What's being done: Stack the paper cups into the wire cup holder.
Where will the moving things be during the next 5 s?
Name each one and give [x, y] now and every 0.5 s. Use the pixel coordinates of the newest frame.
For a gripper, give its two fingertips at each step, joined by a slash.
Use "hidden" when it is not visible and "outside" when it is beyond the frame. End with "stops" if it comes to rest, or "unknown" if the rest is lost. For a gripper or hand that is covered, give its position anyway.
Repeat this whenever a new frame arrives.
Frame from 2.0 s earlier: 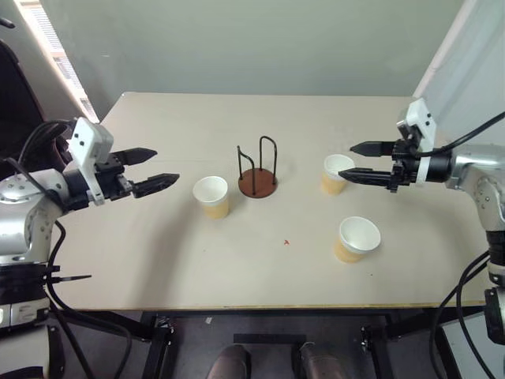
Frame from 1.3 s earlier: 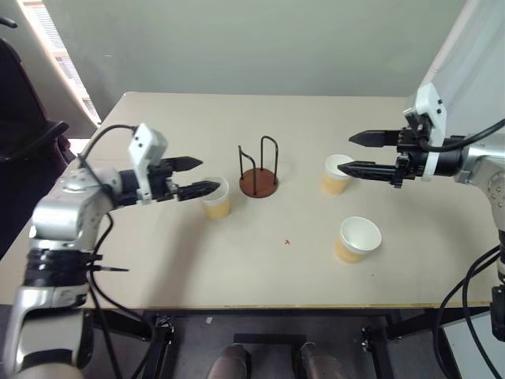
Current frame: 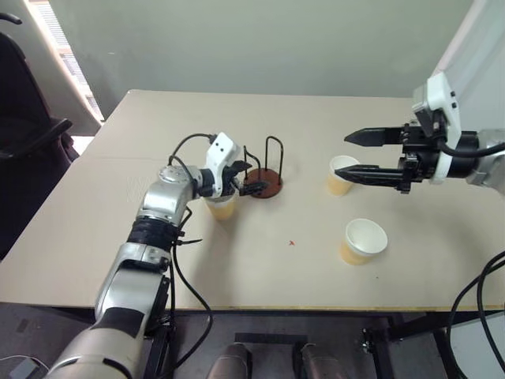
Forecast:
wire cup holder with wooden base: [264, 173] [265, 174] [265, 174] [268, 176] [285, 186] [295, 221] [300, 230] [300, 230] [294, 228] stops
left gripper: [252, 165]/[270, 184] [264, 164]/[282, 184] [264, 161]/[283, 182] [283, 166]/[287, 173] [300, 181]/[301, 184] [312, 220]/[311, 223] [306, 227]/[298, 248] [294, 221]/[286, 257] [269, 182]/[263, 220] [241, 176]/[240, 212] [229, 179]/[229, 215]
right gripper: [344, 140]/[334, 171] [345, 141]/[335, 173] [346, 141]/[335, 174] [348, 141]/[338, 173] [356, 156]/[347, 189] [380, 157]/[370, 193] [379, 158]/[368, 193] [381, 178]/[376, 214] [377, 139]/[371, 177] [350, 154]/[350, 184] [344, 170]/[343, 192]

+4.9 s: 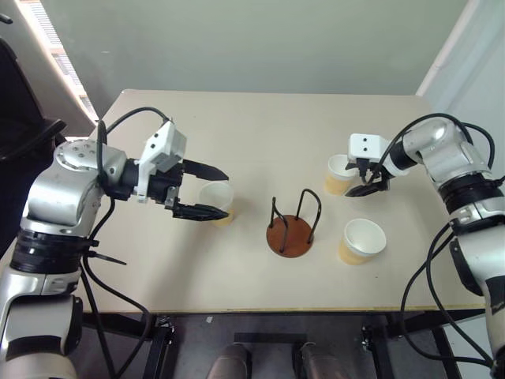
yellow and white paper cup: [341, 174] [340, 174] [310, 166] [292, 182] [290, 200] [289, 213] [289, 219] stops
left gripper: [229, 178]/[229, 215] [229, 179]/[230, 216] [228, 187]/[227, 222] [230, 189]/[228, 224] [230, 188]/[229, 222] [230, 186]/[229, 221] [223, 190]/[223, 224] [224, 194]/[225, 223] [225, 197]/[228, 222] [229, 208]/[229, 212] [223, 203]/[223, 208]
right gripper: [345, 168]/[345, 194] [339, 178]/[337, 185] [318, 171]/[314, 182] [301, 187]/[298, 198] [290, 184]/[291, 205] [280, 174]/[286, 207] [286, 154]/[290, 191] [296, 149]/[299, 187] [306, 146]/[308, 186] [313, 149]/[316, 189] [320, 152]/[324, 191]

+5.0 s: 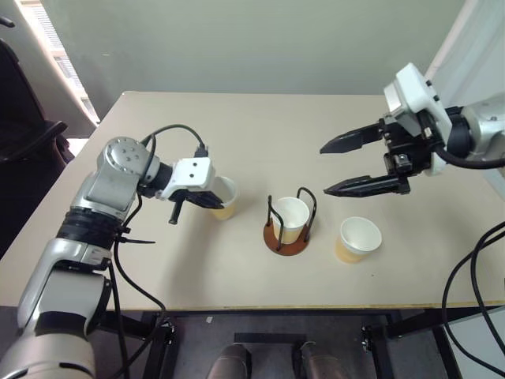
wire cup holder with wooden base: [288, 226] [288, 226] [293, 227] [296, 229] [298, 230] [297, 229] [296, 229] [294, 228] [293, 228] [290, 228] [288, 229]
yellow and white paper cup: [290, 220] [290, 220] [296, 221] [299, 222] [301, 223] [299, 223] [298, 223] [297, 223] [296, 223] [292, 223] [291, 224]
yellow and white paper cup: [221, 197] [258, 155] [299, 171] [301, 181] [302, 193] [302, 206] [300, 217] [299, 217] [297, 216] [294, 217] [292, 218]
yellow and white paper cup: [358, 239] [358, 239] [364, 241] [367, 243] [370, 244] [370, 244] [370, 244] [367, 243] [366, 242] [375, 190] [332, 172]
left gripper: [223, 203]/[223, 208] [257, 155]/[261, 163] [298, 170]/[301, 178] [300, 179]/[301, 188] [301, 191]/[301, 201] [303, 202]/[299, 213] [301, 202]/[290, 224] [270, 187]/[259, 220] [247, 182]/[236, 221] [238, 187]/[227, 227] [237, 189]/[225, 228]
right gripper: [320, 152]/[324, 191] [350, 168]/[352, 206] [373, 179]/[373, 216] [380, 176]/[378, 212] [385, 173]/[382, 209] [387, 174]/[383, 211] [386, 182]/[383, 219] [372, 218]/[372, 253] [363, 242]/[364, 266] [382, 194]/[374, 207] [344, 176]/[334, 189]

